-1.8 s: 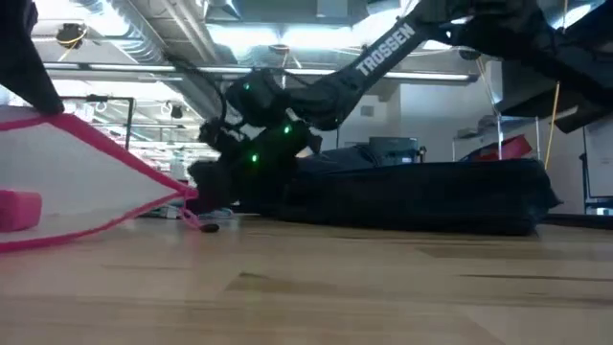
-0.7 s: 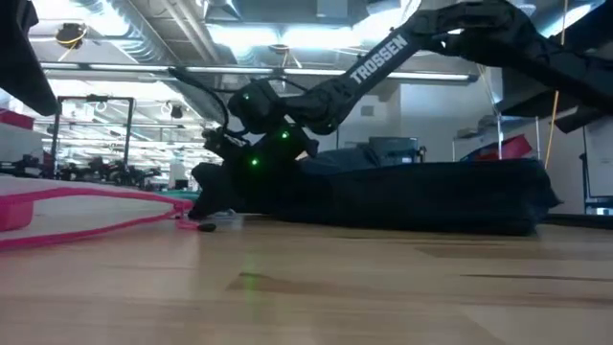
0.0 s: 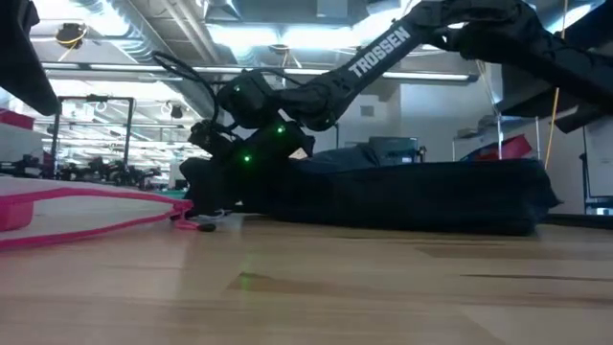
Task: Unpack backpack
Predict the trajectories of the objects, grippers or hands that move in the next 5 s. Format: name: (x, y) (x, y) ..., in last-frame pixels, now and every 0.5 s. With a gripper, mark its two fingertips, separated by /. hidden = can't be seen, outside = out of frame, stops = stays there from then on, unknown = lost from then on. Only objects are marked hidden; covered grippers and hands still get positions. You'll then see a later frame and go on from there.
white charging cable: (199, 213) (197, 212) (171, 186) (165, 154) (214, 86) (271, 58) (301, 107) (309, 166) (292, 160) (281, 156) (278, 157)
left gripper: (50, 116)/(59, 111) (50, 116)/(59, 111) (37, 113)/(47, 108) (27, 110)/(38, 103) (39, 99)/(49, 92) (98, 79)/(107, 74) (156, 66)/(165, 60) (190, 62)/(201, 54) (199, 69)/(213, 53) (207, 72)/(220, 55) (211, 70)/(219, 59)
right gripper: (170, 218)/(176, 217) (170, 218)/(174, 217) (156, 162)/(161, 163) (154, 104)/(159, 107) outside outside outside (282, 64)/(292, 71) (266, 47)/(277, 57) (251, 33)/(264, 44) (244, 27)/(257, 38)

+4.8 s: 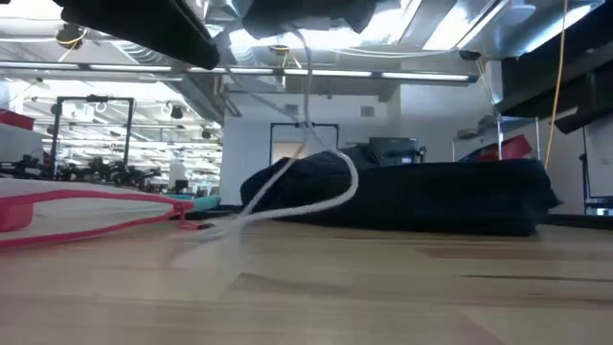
white charging cable: (278, 156) (279, 158) (280, 159) (280, 159) (280, 159) (278, 164) (267, 181) (251, 196) (255, 197) (261, 199) (262, 200)
left gripper: (211, 70)/(218, 58) (211, 71)/(219, 60) (211, 71)/(219, 60) (211, 71)/(220, 61) (212, 72)/(220, 63) (211, 74)/(218, 64) (210, 75)/(218, 65) (211, 76)/(221, 65) (211, 77)/(220, 66) (203, 84)/(212, 73) (203, 88)/(214, 76)
right gripper: (243, 26)/(257, 37) (244, 27)/(258, 39) (245, 29)/(260, 41) (246, 29)/(260, 41) (247, 31)/(261, 43) (248, 37)/(262, 50) (255, 52)/(267, 63) (272, 59)/(284, 69) (328, 60)/(338, 69) (349, 180)/(361, 176) (335, 241)/(347, 231)

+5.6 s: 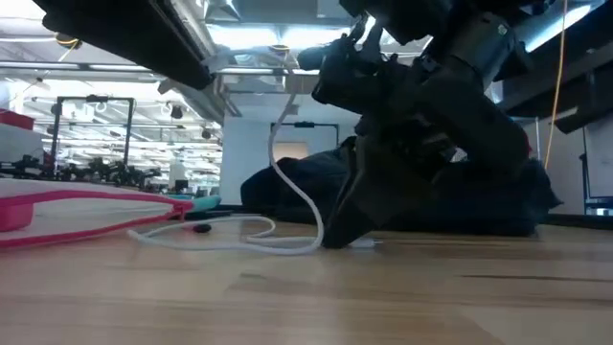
white charging cable: (262, 200) (276, 210) (291, 217) (284, 194) (258, 185) (248, 196) (237, 204) (234, 208) (233, 210) (244, 212) (255, 223)
left gripper: (202, 89)/(212, 79) (198, 113)/(206, 106) (191, 144)/(198, 138) (190, 162)/(199, 157) (193, 164)/(203, 159) (195, 163)/(205, 158) (195, 161)/(206, 155) (195, 160)/(207, 154) (192, 159)/(203, 153) (208, 172)/(217, 166) (212, 231)/(221, 223)
right gripper: (328, 247)/(337, 243) (378, 249)/(387, 245) (427, 240)/(437, 236) (386, 136)/(396, 141) (301, 93)/(312, 108) (279, 146)/(287, 154) (231, 189)/(239, 196) (230, 206)/(238, 214) (223, 180)/(232, 189) (257, 146)/(265, 154) (260, 164)/(269, 170)

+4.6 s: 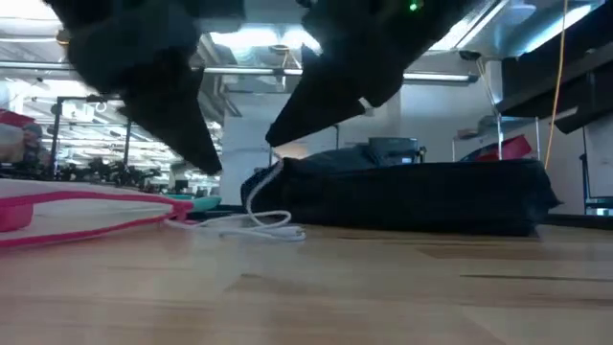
white charging cable: (247, 213) (257, 225) (258, 227) (260, 229) (256, 218) (251, 205) (235, 137) (211, 70) (187, 154) (182, 192) (177, 203)
left gripper: (212, 175)/(221, 170) (212, 244)/(221, 237) (212, 244)/(221, 237) (212, 244)/(221, 237) (208, 175)/(218, 167) (204, 88)/(213, 79) outside outside (107, 41)/(116, 34) (65, 46)/(74, 39) outside
right gripper: (265, 139)/(273, 147) (259, 170)/(268, 175) (264, 201)/(274, 208) (270, 233)/(279, 240) (262, 212)/(271, 218) (251, 178)/(259, 184) outside outside (193, 145)/(198, 148) (190, 155)/(195, 158) (185, 164)/(193, 172)

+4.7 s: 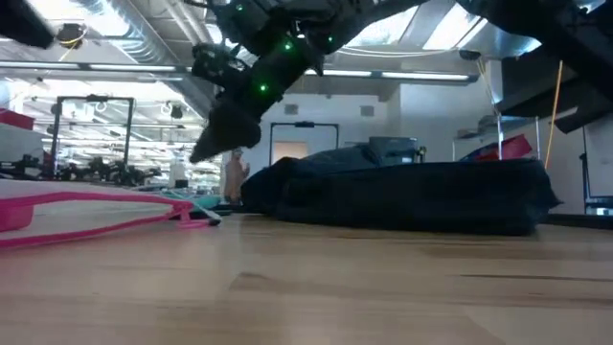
white charging cable: (182, 203) (173, 203) (164, 202) (159, 202) (156, 202) stops
teal soft case: (186, 203) (183, 202) (180, 202) (175, 201) (169, 200) (168, 200) (168, 200) (167, 200) (165, 200) stops
left gripper: (44, 49)/(54, 41) outside outside outside outside (65, 118)/(72, 112) (113, 149)/(119, 142) (120, 173)/(127, 168) (123, 183)/(131, 178) (126, 190)/(136, 187) (130, 196)/(143, 195)
right gripper: (189, 160)/(193, 163) (183, 167)/(192, 178) (177, 174)/(191, 193) (167, 178)/(183, 200) (163, 169)/(172, 193) (167, 165)/(171, 187) (167, 176)/(170, 195) (170, 182)/(173, 198) (174, 185)/(176, 199) (171, 186)/(178, 200) (158, 182)/(172, 199)

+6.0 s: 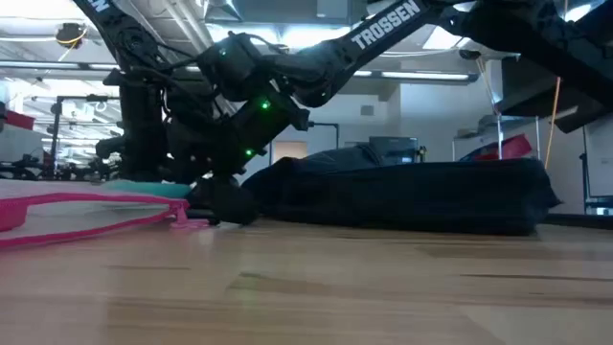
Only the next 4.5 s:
white charging cable: (134, 205) (127, 206) (124, 207) (123, 207) (123, 207) (124, 207) (131, 205) (135, 204) (117, 203) (103, 195)
teal soft case: (147, 195) (141, 199) (139, 200) (139, 200) (139, 200) (139, 201) (139, 202) (142, 202) (142, 196) (138, 179)
left gripper: (137, 196)/(149, 195) (137, 196)/(149, 195) (137, 196)/(149, 196) (137, 196)/(149, 196) (135, 196)/(147, 196) (129, 196)/(142, 195) (117, 194)/(130, 194) (119, 196)/(131, 196) (118, 195)/(130, 195) (108, 190)/(121, 190)
right gripper: (161, 176)/(175, 205) (147, 183)/(161, 205) (138, 187)/(153, 206) (137, 188)/(152, 203) (142, 189)/(154, 202) (151, 190)/(161, 205) (160, 196)/(168, 206) (168, 194)/(172, 205) (165, 186)/(170, 199) (157, 181)/(165, 188)

